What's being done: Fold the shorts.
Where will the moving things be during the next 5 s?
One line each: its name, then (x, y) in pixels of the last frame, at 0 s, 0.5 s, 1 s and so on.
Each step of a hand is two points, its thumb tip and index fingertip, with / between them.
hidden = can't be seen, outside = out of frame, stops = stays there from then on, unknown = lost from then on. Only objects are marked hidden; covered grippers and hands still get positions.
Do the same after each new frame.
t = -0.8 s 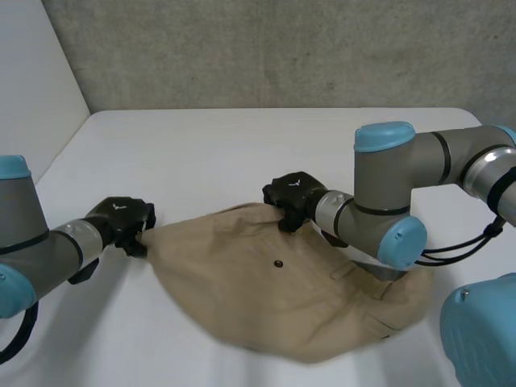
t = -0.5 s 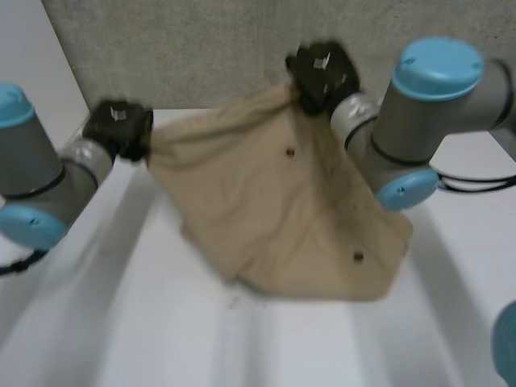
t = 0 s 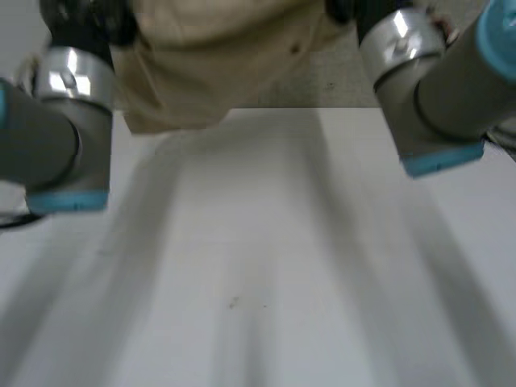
tan shorts: (214, 40) (227, 105) (241, 169) (254, 234) (254, 234) (250, 238) (244, 244) (244, 244) (244, 244) (244, 242) (255, 248)
left robot hand: (126, 37)/(131, 19) (137, 133)/(146, 108) (148, 230)/(162, 198) (159, 326)/(177, 287) (170, 311)/(185, 272) (158, 330)/(173, 298) (136, 351)/(158, 289) (148, 356)/(171, 288) (160, 356)/(178, 302) (168, 347)/(181, 313) (162, 344)/(172, 322)
right robot hand: (333, 16)/(331, 2) (345, 103)/(339, 87) (357, 190)/(348, 173) (369, 277)/(357, 258) (369, 278)/(357, 260) (368, 281)/(357, 263) (367, 286)/(356, 267) (363, 279)/(354, 261) (357, 268)/(351, 252) (354, 259)/(351, 245) (377, 279)/(367, 262)

